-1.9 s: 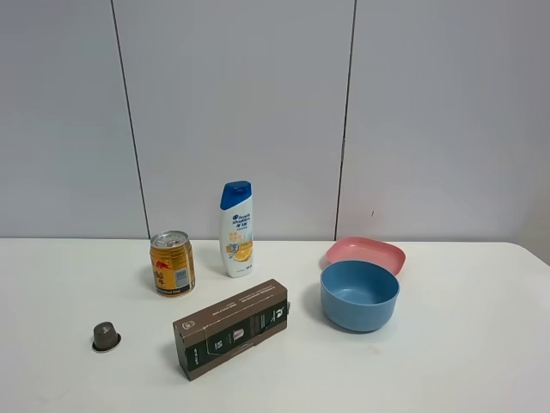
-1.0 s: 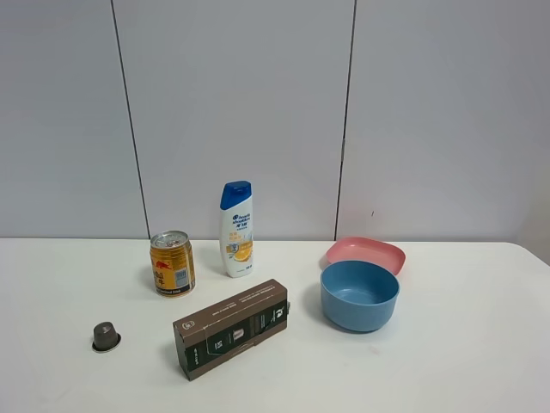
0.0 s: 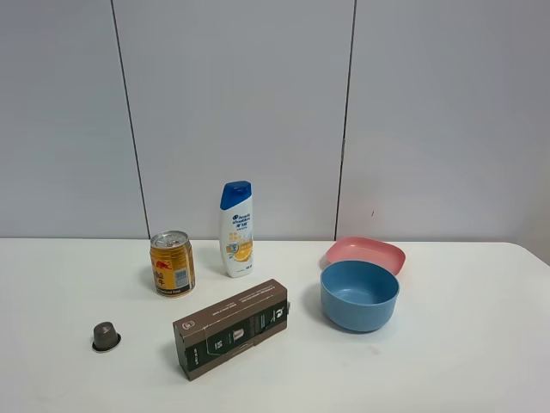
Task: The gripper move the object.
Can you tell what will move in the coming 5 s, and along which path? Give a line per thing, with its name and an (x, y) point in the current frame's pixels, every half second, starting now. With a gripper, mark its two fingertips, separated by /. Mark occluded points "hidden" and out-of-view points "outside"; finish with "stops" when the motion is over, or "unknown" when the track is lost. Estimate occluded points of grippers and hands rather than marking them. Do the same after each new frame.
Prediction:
black robot gripper: outside outside outside (392, 140)/(398, 136) (298, 195)/(304, 192) (296, 243)/(307, 225) (281, 241)/(289, 223) (278, 229)/(282, 212) (276, 226)/(281, 208) (260, 216)/(266, 197) (251, 238)/(258, 223)

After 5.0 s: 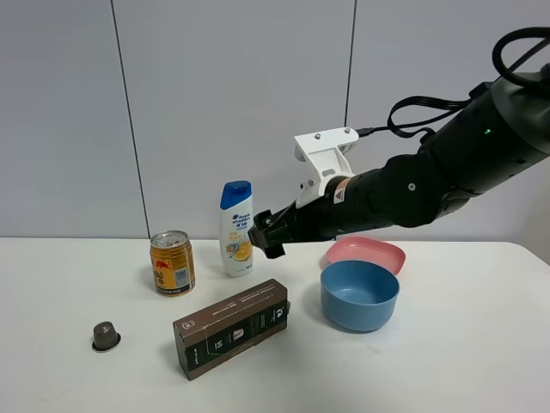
black robot gripper: (251, 238)/(258, 223) (248, 239)/(255, 225) (246, 240)/(253, 227) (246, 240)/(254, 227) (247, 238)/(255, 225) (247, 232)/(255, 220) (248, 228)/(255, 216) (247, 231)/(255, 220) (241, 229)/(248, 218) (232, 228)/(238, 217) (226, 233)/(231, 223)

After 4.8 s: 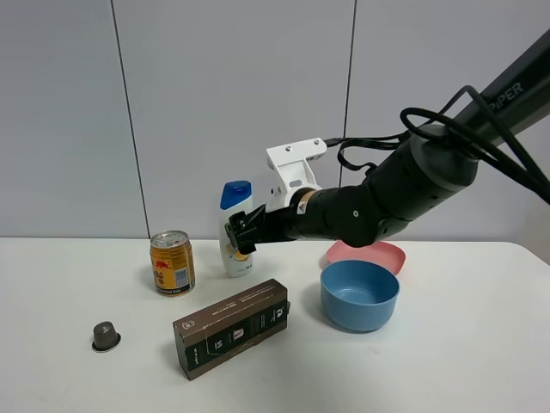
white shampoo bottle with blue cap: (237, 229) (237, 229) (237, 229) (237, 229) (237, 229) (237, 229) (237, 229) (233, 231) (235, 227) (237, 186) (237, 131)
black robot gripper: (228, 232)/(233, 222) (223, 234)/(228, 223) (219, 234)/(223, 224) (214, 231)/(218, 222) (206, 231)/(211, 221) (201, 235)/(207, 222) (198, 244)/(207, 225) (199, 243)/(211, 226) (200, 236)/(212, 220) (198, 189)/(212, 175) (192, 122)/(207, 111)

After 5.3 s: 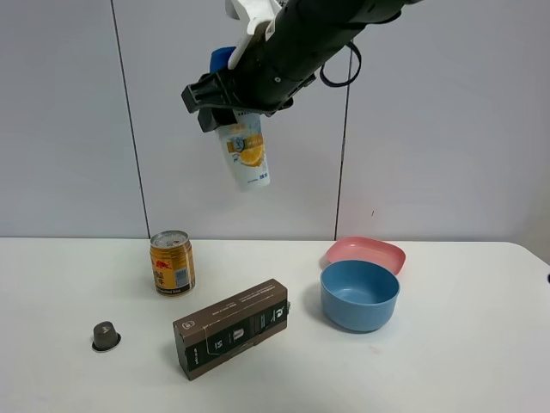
white shampoo bottle with blue cap: (239, 120) (308, 123) (388, 176) (343, 233) (327, 235) (350, 228) (369, 228) (364, 237) (360, 246) (358, 254) (356, 250)
black robot gripper: (186, 102)/(203, 90) (262, 124)/(276, 104) (343, 176)/(357, 163) (305, 236)/(318, 219) (290, 239)/(304, 222) (314, 232)/(327, 214) (333, 236)/(345, 218) (329, 250)/(339, 232) (325, 263)/(333, 246) (323, 272)/(330, 254) (322, 266)/(328, 247)

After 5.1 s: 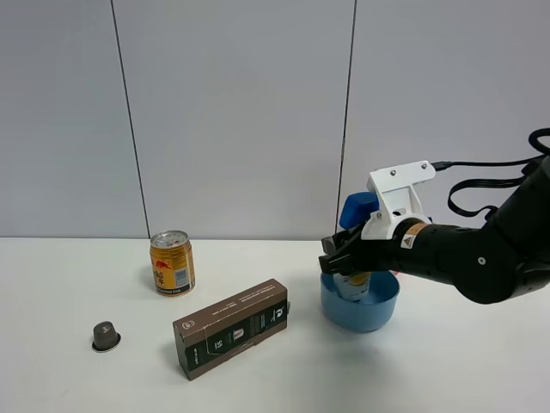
black robot gripper: (321, 264)/(327, 244) (321, 265)/(327, 246) (321, 268)/(328, 253) (324, 255)/(332, 240) (328, 231)/(339, 214) (332, 207)/(345, 188) (376, 116)/(387, 102) (427, 12)/(437, 3) outside outside outside

